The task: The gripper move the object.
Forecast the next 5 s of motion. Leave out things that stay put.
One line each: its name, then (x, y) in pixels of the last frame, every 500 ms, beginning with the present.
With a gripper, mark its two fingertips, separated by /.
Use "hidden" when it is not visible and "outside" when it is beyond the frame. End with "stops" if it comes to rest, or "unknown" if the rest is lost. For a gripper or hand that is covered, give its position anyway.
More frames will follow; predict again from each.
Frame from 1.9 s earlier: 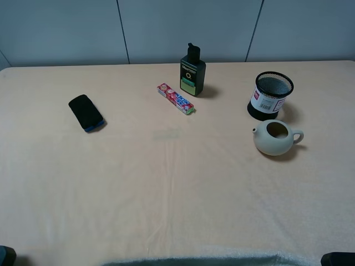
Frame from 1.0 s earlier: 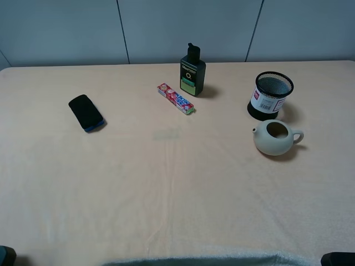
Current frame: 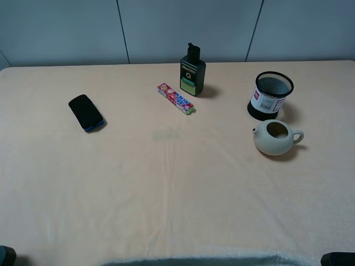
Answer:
black mesh pen holder with white label: (270, 96) (270, 96) (270, 96) (270, 96) (270, 96) (270, 96) (269, 96) (269, 97) (270, 96) (276, 88) (279, 78)
black robot gripper: outside outside outside (286, 76)/(326, 75) (271, 93)/(308, 93) (265, 103)/(299, 105) (266, 104)/(295, 106) (272, 104)/(288, 106) (276, 100)/(283, 102) (280, 83)/(288, 84) (283, 72)/(291, 74)

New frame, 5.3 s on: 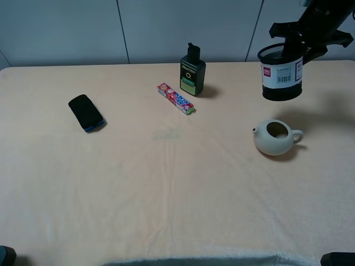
black mesh pen holder with white label: (281, 72) (274, 64) (247, 67) (212, 77) (160, 83) (118, 90) (98, 100) (82, 110) (86, 118) (91, 126) (95, 135)
black robot gripper: (285, 66)/(293, 68) (276, 58)/(285, 59) (249, 60)/(258, 61) (213, 70)/(222, 69) (164, 77)/(174, 75) (124, 86)/(134, 82) (105, 98)/(115, 93) (91, 110)/(101, 105) (94, 118)/(104, 114) (98, 127)/(107, 123) (101, 136)/(110, 132)

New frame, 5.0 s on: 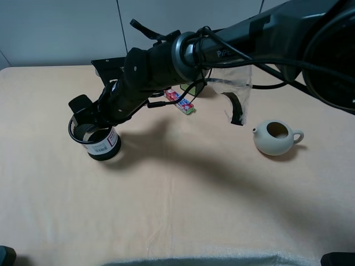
black robot gripper: (101, 136)/(110, 132) (92, 136)/(128, 118) (91, 127)/(131, 109) (102, 112)/(141, 96) (140, 93)/(181, 76) (199, 67)/(243, 50) (237, 43)/(288, 21) outside outside outside outside

